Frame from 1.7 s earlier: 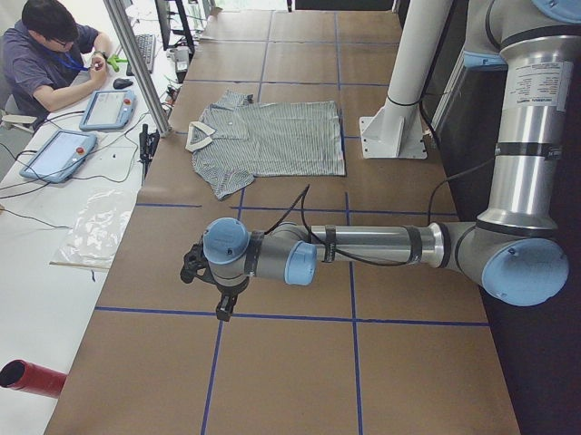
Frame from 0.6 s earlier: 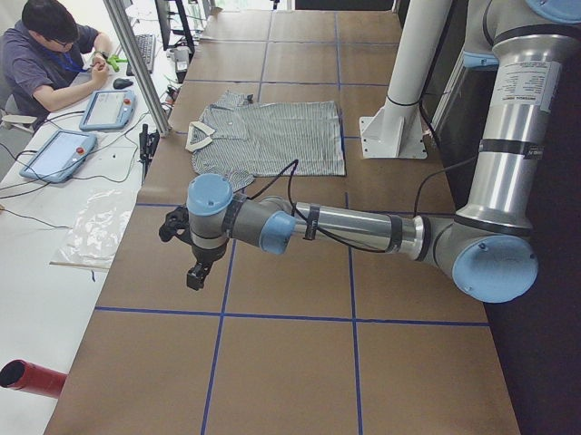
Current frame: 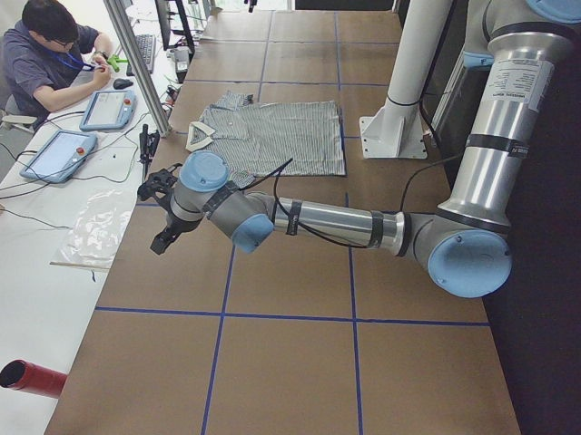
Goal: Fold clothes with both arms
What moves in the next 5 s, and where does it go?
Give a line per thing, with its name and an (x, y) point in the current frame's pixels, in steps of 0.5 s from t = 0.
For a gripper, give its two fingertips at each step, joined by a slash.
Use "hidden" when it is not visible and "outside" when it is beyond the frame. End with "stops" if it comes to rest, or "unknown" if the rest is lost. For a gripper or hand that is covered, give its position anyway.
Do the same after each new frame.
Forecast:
robot's right gripper: (249, 14)/(245, 6) (228, 49)/(228, 41) (224, 77)/(225, 70) (227, 89)/(228, 83) (227, 92)/(228, 87) (228, 95)/(229, 89) (228, 95)/(229, 91) (227, 92)/(228, 92) (227, 96)/(227, 96) (225, 109)/(226, 109) (225, 111)/(225, 110)

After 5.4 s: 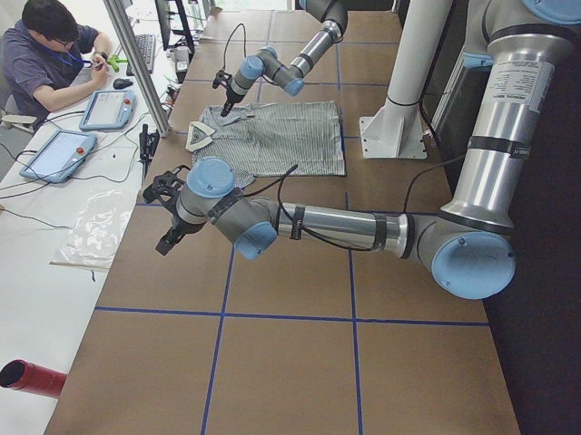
robot's left gripper: (165, 248)/(188, 225) (166, 247)/(188, 224) (168, 223)/(188, 201) (189, 197)/(204, 177) (205, 193)/(210, 176) (216, 196)/(219, 184) (221, 202)/(224, 190) (221, 203)/(223, 192) (220, 201)/(222, 193) (222, 196)/(222, 196) (221, 180)/(221, 180)
robot's right gripper: (223, 115)/(226, 108) (213, 107)/(217, 93) (205, 67)/(207, 56) (221, 39)/(219, 30) (229, 35)/(227, 26) stops

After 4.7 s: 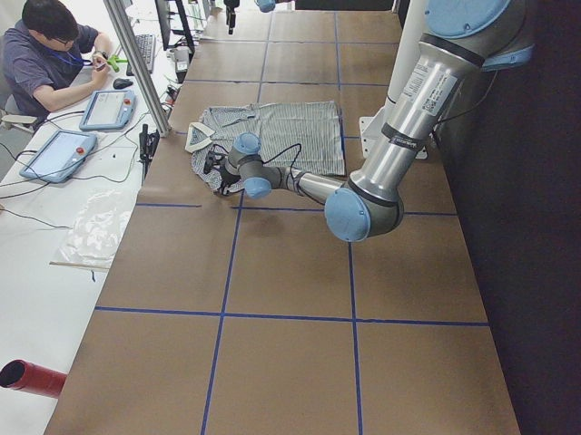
robot's left gripper: (221, 192)/(221, 192) (220, 168)/(220, 168) (221, 153)/(221, 152) (222, 152)/(222, 147) (229, 142)/(234, 127) (257, 136)/(263, 118) (294, 149)/(298, 130) (326, 160)/(325, 147) (340, 171)/(339, 160) (344, 176)/(343, 166) (344, 175)/(343, 166)
robot's right gripper: (231, 34)/(229, 26) (232, 35)/(230, 26) (232, 35)/(230, 26) (232, 36)/(230, 27) (236, 41)/(235, 33) (266, 55)/(266, 49) (309, 76)/(309, 70) (331, 94)/(331, 87) stops

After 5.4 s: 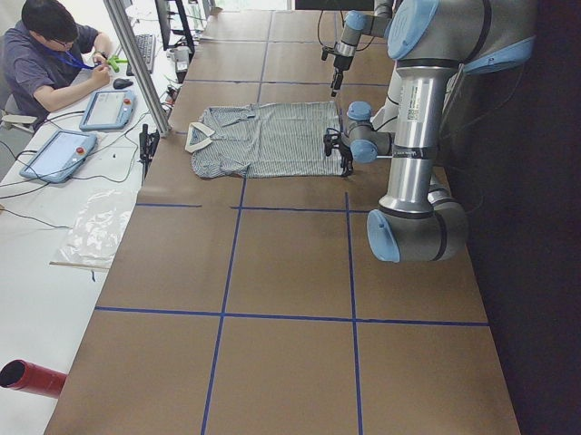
striped polo shirt: (267, 140) (267, 140) (267, 140) (266, 140) (266, 140) (266, 140) (266, 140) (267, 139) (278, 133) (288, 127) (280, 131)
robot's left gripper: (344, 177)/(343, 168) (344, 176)/(343, 169) (343, 173)/(343, 172) (343, 167)/(343, 167) (343, 163)/(343, 163) (343, 163)/(343, 163) (343, 163)/(343, 163) (343, 163)/(343, 163) (347, 150)/(347, 150) (360, 116)/(360, 116) (329, 117)/(329, 117)
robot's right gripper: (333, 96)/(332, 89) (333, 96)/(332, 89) (332, 97)/(332, 89) (329, 102)/(330, 96) (329, 104)/(330, 98) (329, 105)/(330, 99) (328, 105)/(329, 100) (329, 102)/(329, 102) (331, 90)/(331, 90) (343, 58)/(343, 58) (323, 62)/(323, 62)

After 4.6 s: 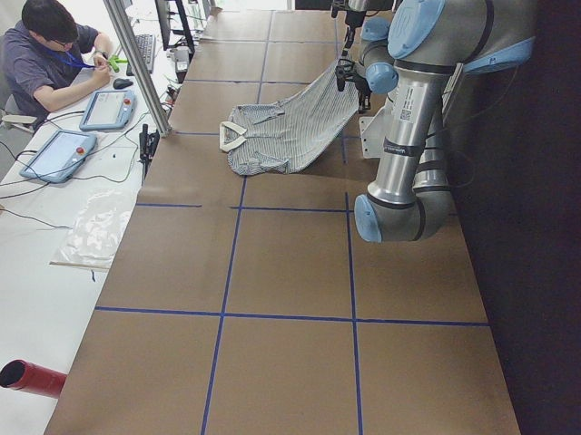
striped polo shirt: (290, 126) (279, 131) (271, 135) (268, 136) stops
robot's left gripper: (360, 114)/(360, 114) (322, 118)/(322, 118) (280, 127)/(280, 127) (249, 148)/(249, 147) (236, 165)/(236, 164) (235, 169)/(237, 163) (243, 163)/(249, 147) (273, 165)/(277, 147) (292, 168)/(293, 158) (299, 169)/(299, 160) (300, 171)/(300, 165)
robot's right gripper: (343, 56)/(343, 56) (318, 63)/(318, 62) (280, 63)/(280, 63) (250, 82)/(250, 82) (244, 93)/(245, 93) (246, 97)/(246, 95) (240, 90)/(241, 80) (238, 71)/(237, 61) stops

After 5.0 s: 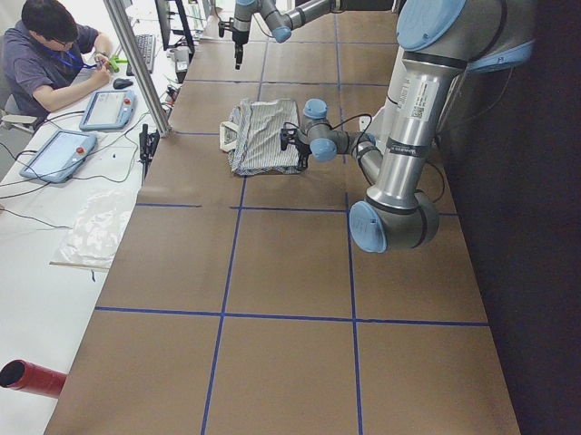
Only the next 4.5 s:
striped polo shirt: (264, 138) (260, 144) (256, 150) (251, 156) (243, 163) (234, 171) (228, 176) stops
robot's left gripper: (300, 171)/(300, 165) (299, 167)/(299, 167) (282, 175)/(282, 175) (230, 198)/(230, 198) (174, 201)/(174, 200) (166, 217)/(170, 212) (162, 216)/(176, 202) stops
robot's right gripper: (238, 69)/(237, 59) (238, 69)/(237, 59) (237, 70)/(236, 60) (236, 71)/(235, 61) (236, 72)/(234, 61) (235, 75)/(234, 64) (226, 97)/(229, 87) (223, 123)/(229, 115) (228, 134)/(234, 127) (230, 138)/(235, 132)

